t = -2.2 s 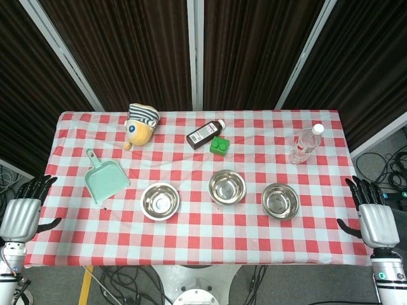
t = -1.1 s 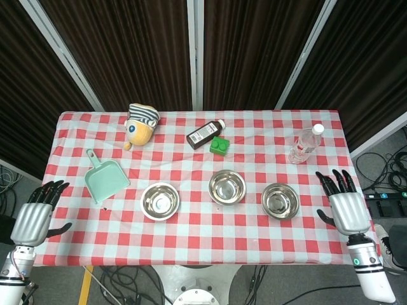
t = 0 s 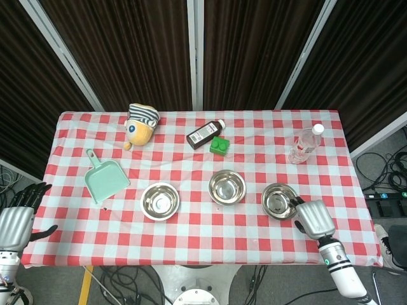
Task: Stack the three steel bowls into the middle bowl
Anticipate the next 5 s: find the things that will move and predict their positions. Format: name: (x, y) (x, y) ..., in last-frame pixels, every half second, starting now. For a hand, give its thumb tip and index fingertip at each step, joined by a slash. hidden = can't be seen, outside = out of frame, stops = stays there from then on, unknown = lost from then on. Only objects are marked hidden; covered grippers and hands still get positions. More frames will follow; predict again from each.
steel bowl: (280, 201) (280, 201) (280, 201) (280, 200) (279, 199) (282, 196) (283, 191) (271, 179) (245, 176) (230, 184) (227, 187)
left hand: (57, 226)/(52, 185) (52, 227)/(45, 186) (49, 226)/(42, 186) (47, 227)/(40, 187) (47, 227)/(40, 187) (47, 227)/(40, 187) (47, 227)/(40, 187) (47, 226)/(39, 186) (51, 226)/(39, 185) stops
right hand: (295, 222)/(291, 201) (293, 225)/(287, 203) (289, 222)/(283, 201) (285, 218)/(279, 201) (283, 216)/(279, 201) (282, 212)/(279, 200) (283, 208)/(280, 196) (273, 197)/(269, 185) (247, 194)/(243, 183) (233, 200)/(228, 188) (249, 198)/(239, 178)

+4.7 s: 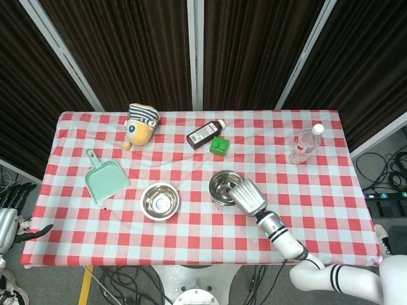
left hand: (53, 225)/(36, 185) (55, 225)/(41, 185) (66, 230)/(63, 191) (83, 238)/(92, 200) (111, 238)/(127, 203) (132, 237)/(148, 208) (143, 231)/(159, 209) (151, 226)/(164, 209) (155, 222)/(165, 209) (156, 220)/(165, 207) (156, 219)/(165, 205)
right hand: (232, 202)/(227, 189) (261, 195)/(247, 170) (310, 205)/(307, 169) (340, 205)/(345, 164) (340, 202)/(347, 161) (349, 200)/(358, 158) (358, 198)/(371, 156) (363, 198)/(378, 156) stops

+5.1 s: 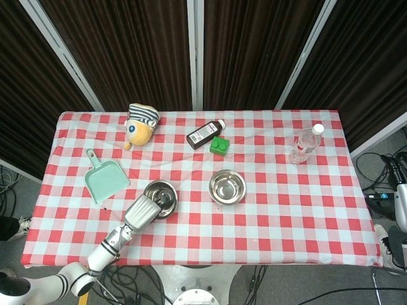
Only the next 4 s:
steel bowl: (160, 200) (163, 196) (186, 188) (207, 187) (218, 184) (224, 185) (227, 187) stops
left hand: (156, 219)/(165, 205) (159, 214)/(167, 203) (181, 204)/(189, 194) (202, 202)/(209, 193) (214, 199)/(221, 189) (221, 200)/(228, 190) (221, 200)/(230, 190) (189, 174)/(198, 162) (115, 178)/(118, 152)
right hand: (365, 198)/(381, 156) (368, 196)/(383, 154) (378, 195)/(398, 152) (380, 189)/(403, 150) (377, 183)/(401, 145) (381, 186)/(404, 149) (384, 190)/(406, 152) (373, 191)/(396, 150) (350, 195)/(364, 154)

